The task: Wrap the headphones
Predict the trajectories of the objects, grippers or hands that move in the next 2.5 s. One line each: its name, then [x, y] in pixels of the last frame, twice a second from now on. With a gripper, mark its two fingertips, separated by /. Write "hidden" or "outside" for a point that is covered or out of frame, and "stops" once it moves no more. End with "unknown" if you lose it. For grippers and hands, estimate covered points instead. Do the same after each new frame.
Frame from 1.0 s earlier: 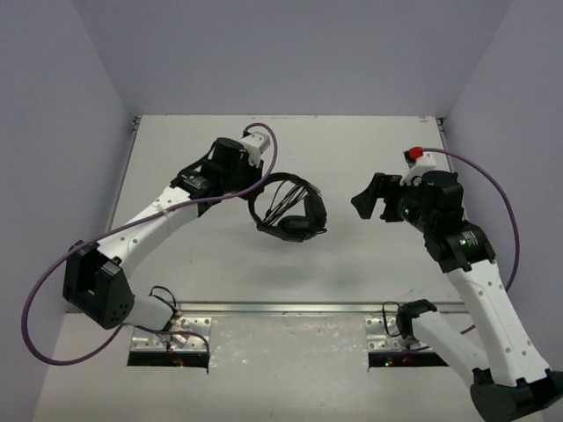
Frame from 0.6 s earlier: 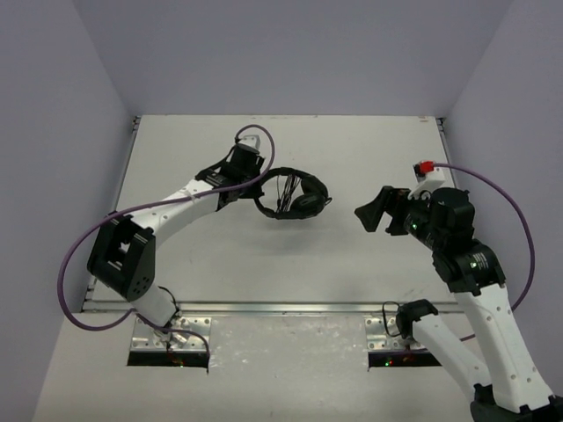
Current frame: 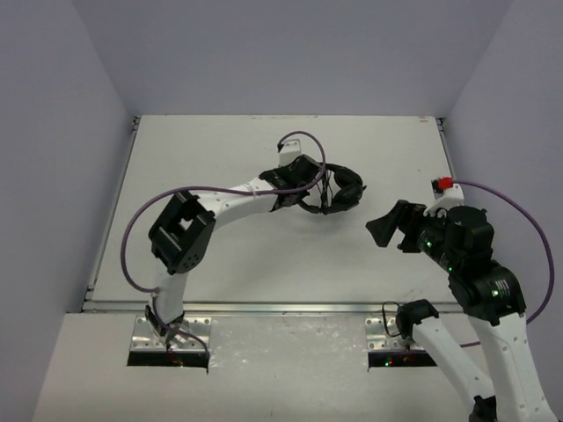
black headphones with cable: [330, 188] [373, 197] [381, 195] stops
robot's left gripper: [295, 188]/[296, 188] [345, 196]/[346, 196] [349, 196]/[360, 193] [302, 191]/[331, 186] [194, 184]/[228, 174] [159, 212]/[194, 204]
robot's right gripper: [369, 223]/[399, 225] [372, 242]/[401, 242] [367, 251]/[394, 248] [363, 245]/[390, 241] [381, 238]/[414, 237] [383, 240]/[417, 239]

